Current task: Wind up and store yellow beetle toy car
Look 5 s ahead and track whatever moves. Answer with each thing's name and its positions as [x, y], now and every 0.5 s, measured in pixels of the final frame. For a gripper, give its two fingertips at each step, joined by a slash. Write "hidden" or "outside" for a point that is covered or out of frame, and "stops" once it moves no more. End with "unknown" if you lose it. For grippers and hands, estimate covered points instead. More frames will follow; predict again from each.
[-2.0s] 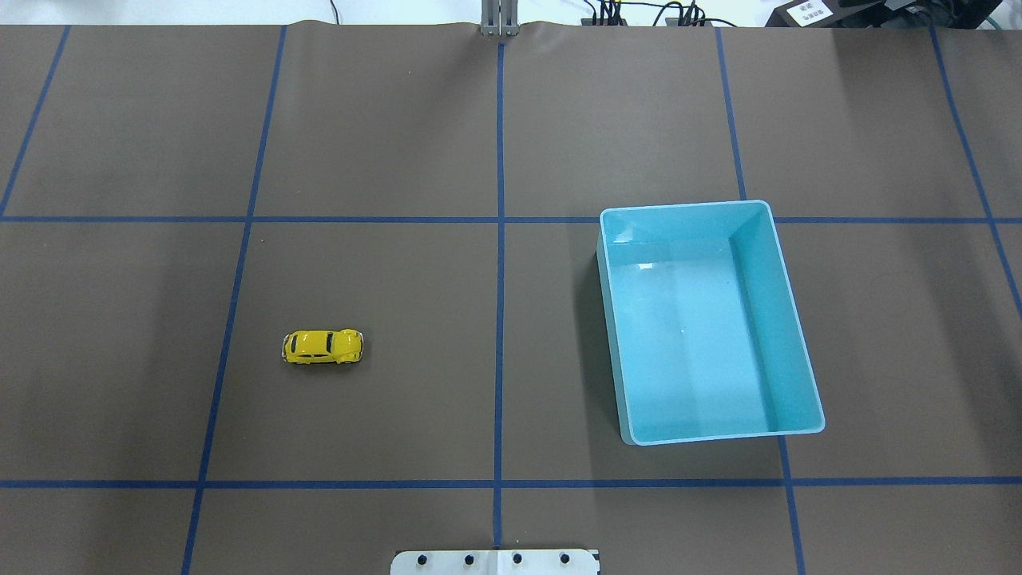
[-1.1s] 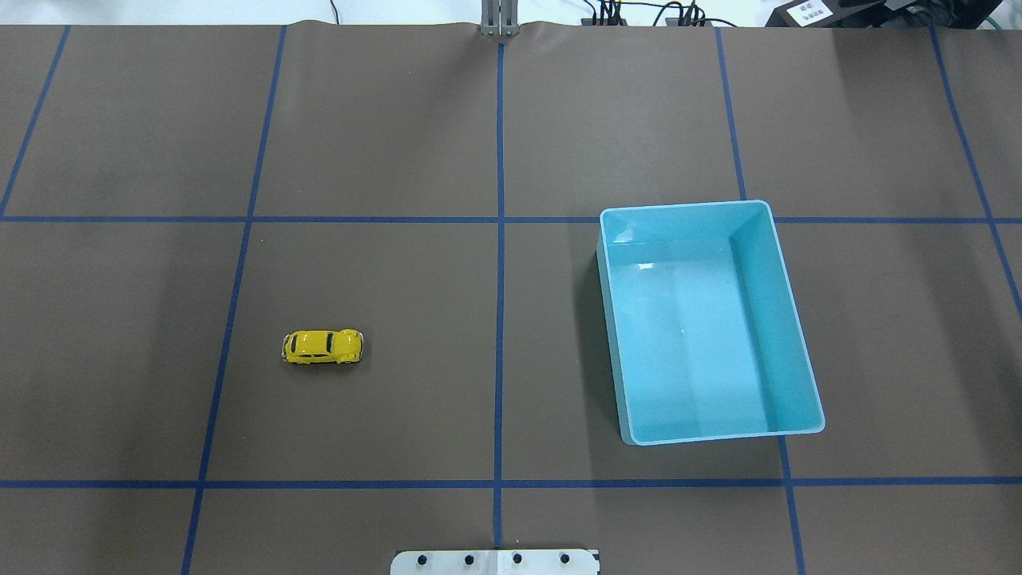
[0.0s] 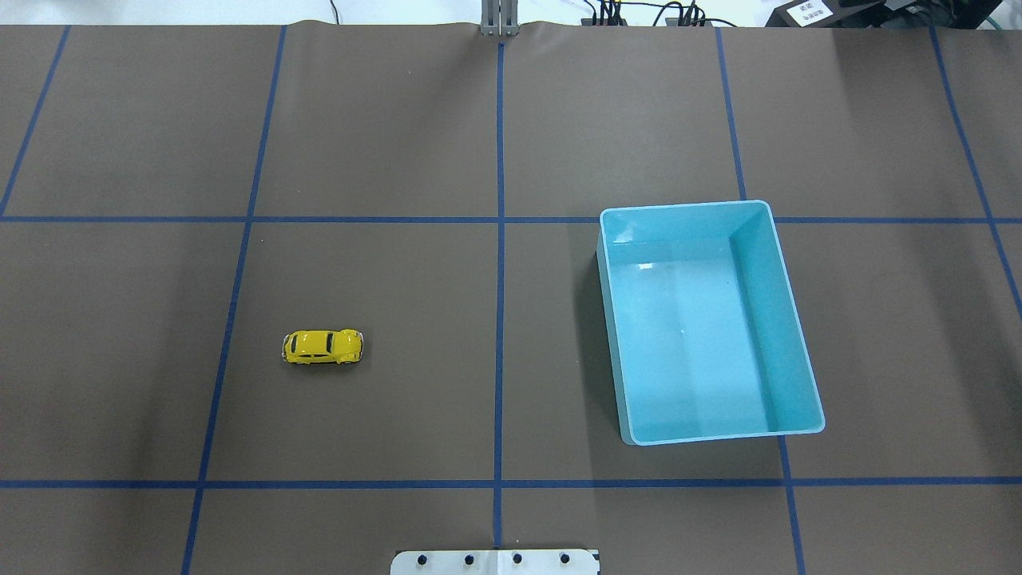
robot's left gripper: outside outside outside outside outside outside/[45, 190] [82, 169]/[128, 207] [170, 190]/[208, 234] [252, 210]/[284, 263] [298, 217]/[313, 278] [319, 239]/[320, 299]

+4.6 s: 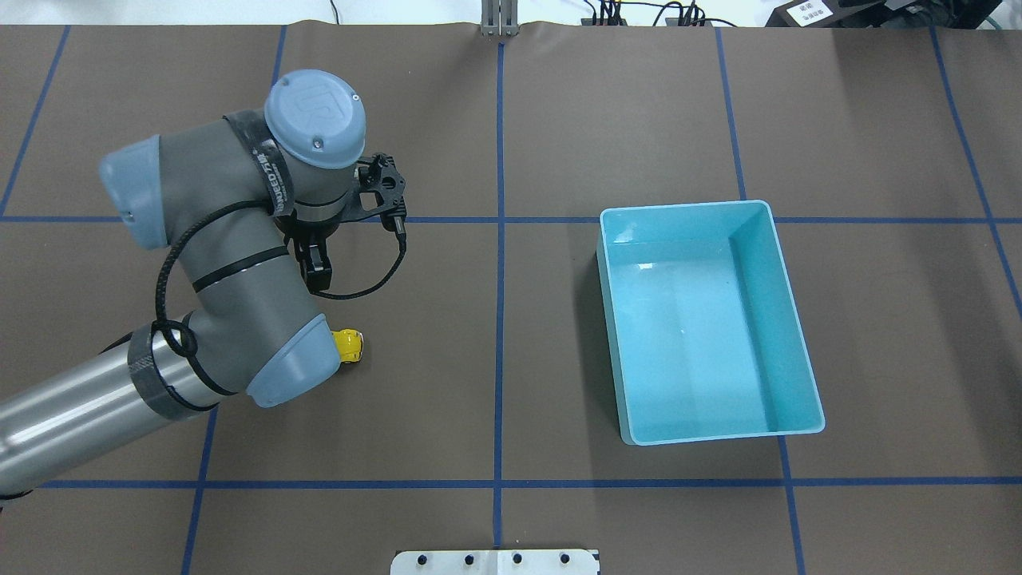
yellow beetle toy car: [323, 347] hidden hidden hidden hidden hidden hidden hidden hidden hidden [308, 303]
robot's left gripper: [301, 218]/[313, 279] [321, 244]/[322, 303] [338, 289]/[336, 346] [349, 328]/[344, 387] [346, 319]/[338, 379] [350, 318]/[342, 376] [353, 320]/[345, 377] [352, 321]/[343, 378] [353, 328]/[346, 373] [352, 336]/[347, 367] [344, 303]/[341, 335]

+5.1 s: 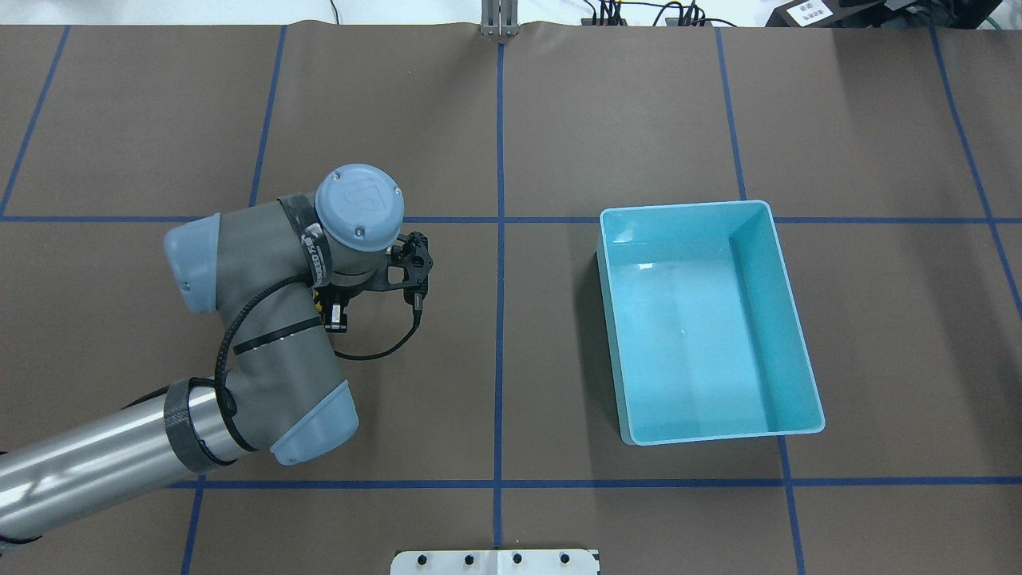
yellow beetle toy car: [308, 303] [293, 284] [279, 284] [266, 286] [259, 289] [254, 291] [252, 291] [248, 293] [238, 297] [222, 299] [208, 299]
robot's left gripper: [336, 285]/[334, 317] [319, 265]/[316, 297] [305, 273]/[300, 304] [294, 272]/[289, 302] [288, 276]/[282, 306] [280, 277]/[274, 307] [280, 277]/[274, 306] [277, 279]/[271, 308] [269, 284]/[263, 313] [256, 286]/[249, 315] [243, 287]/[235, 316]

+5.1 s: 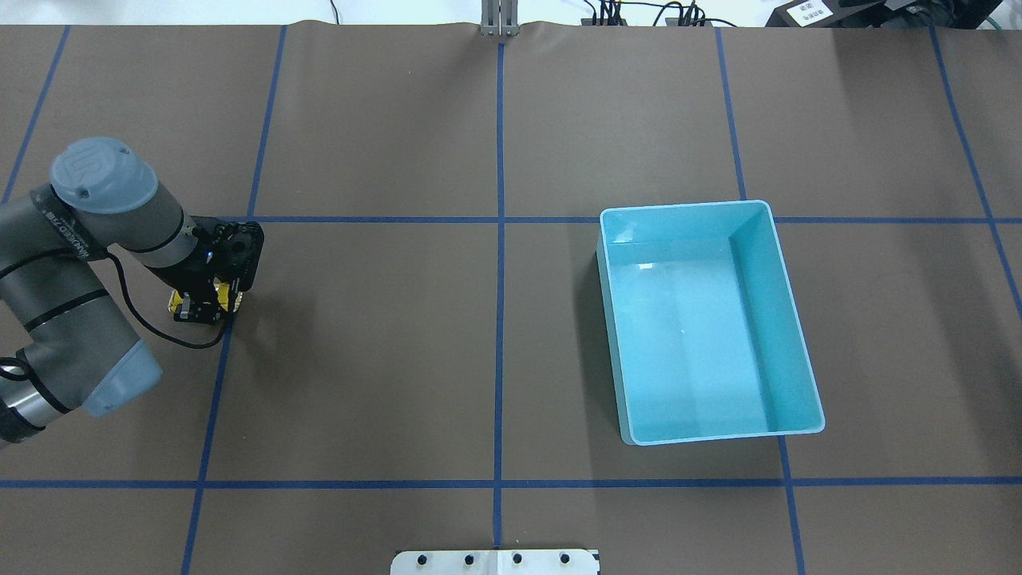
yellow beetle toy car: [204, 300] [189, 302] [179, 303] [171, 303] [164, 303] [155, 303] [145, 300] [136, 303] [139, 302] [195, 306] [388, 327]
robot's left gripper: [238, 287]/[230, 316] [224, 291]/[215, 320] [213, 292]/[204, 321] [207, 291]/[198, 320] [199, 291]/[189, 320] [190, 293]/[180, 322] [180, 289]/[170, 318] [168, 292]/[156, 321] [161, 289]/[149, 318] [160, 275]/[140, 326] [155, 269]/[135, 322]

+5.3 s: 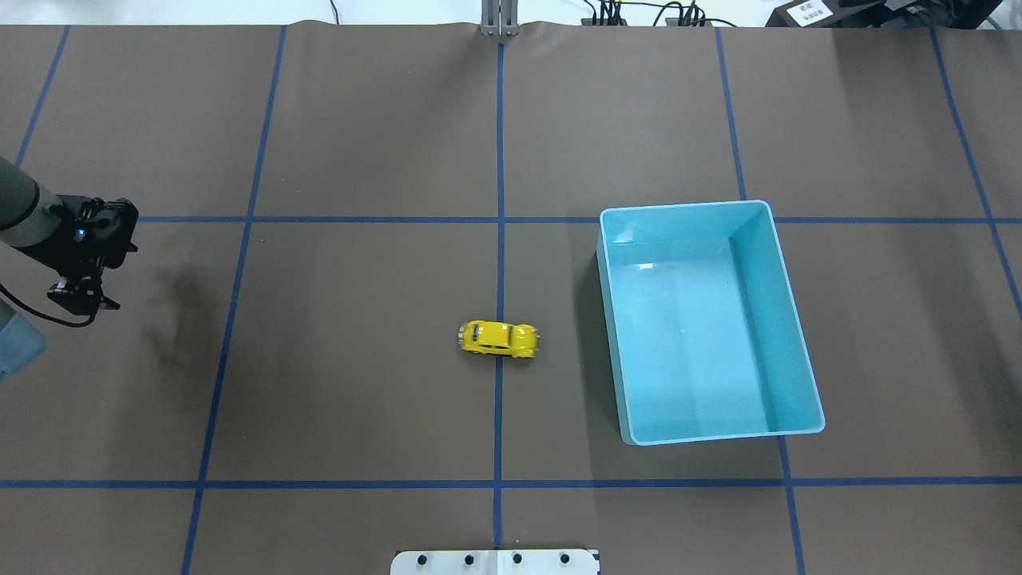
yellow beetle toy car: [498, 339] [556, 346] [564, 347] stops
robot's left gripper: [138, 254]/[122, 307] [83, 213]/[93, 263] outside/[34, 199] outside outside outside outside stops
robot's right gripper: outside outside outside outside [892, 179]/[957, 149] [692, 267]/[731, 204] [615, 332]/[623, 258] [583, 363]/[576, 294] [574, 382]/[565, 319] [580, 371]/[574, 308] [568, 365]/[567, 305]

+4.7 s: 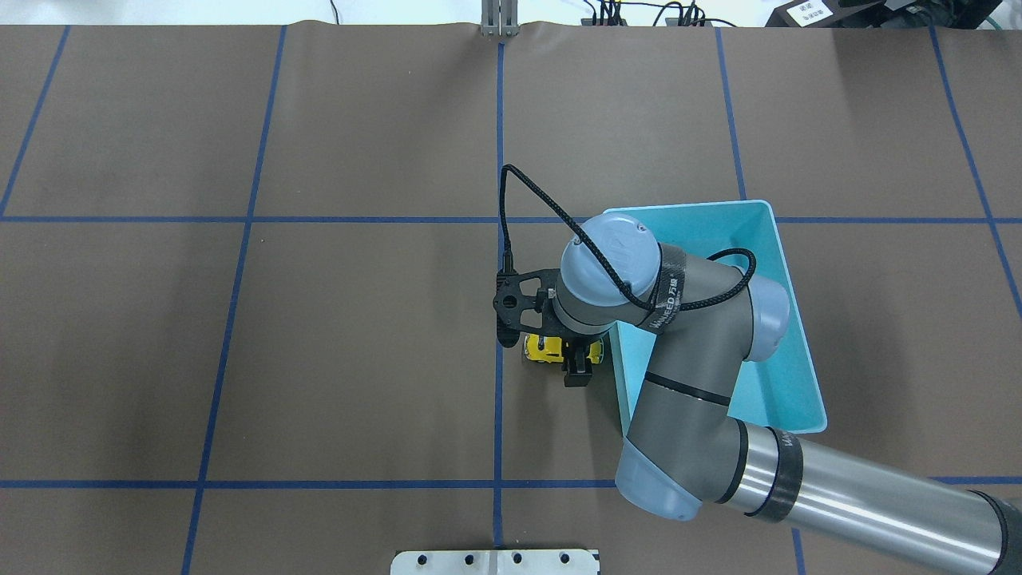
yellow beetle toy car: [564, 347] [564, 347] [564, 347] [564, 350] [533, 344] [539, 289] [625, 255] [698, 272] [695, 319] [689, 332] [689, 335]
robot's right gripper: [575, 368]/[572, 306] [564, 364]/[564, 304] [563, 369]/[562, 310] [561, 371]/[561, 327] [530, 358]/[530, 328] [512, 299]/[514, 265] [663, 246]/[659, 211] [707, 294]/[698, 264] [699, 335]/[689, 307] [703, 348]/[688, 308] [712, 326]/[695, 266]

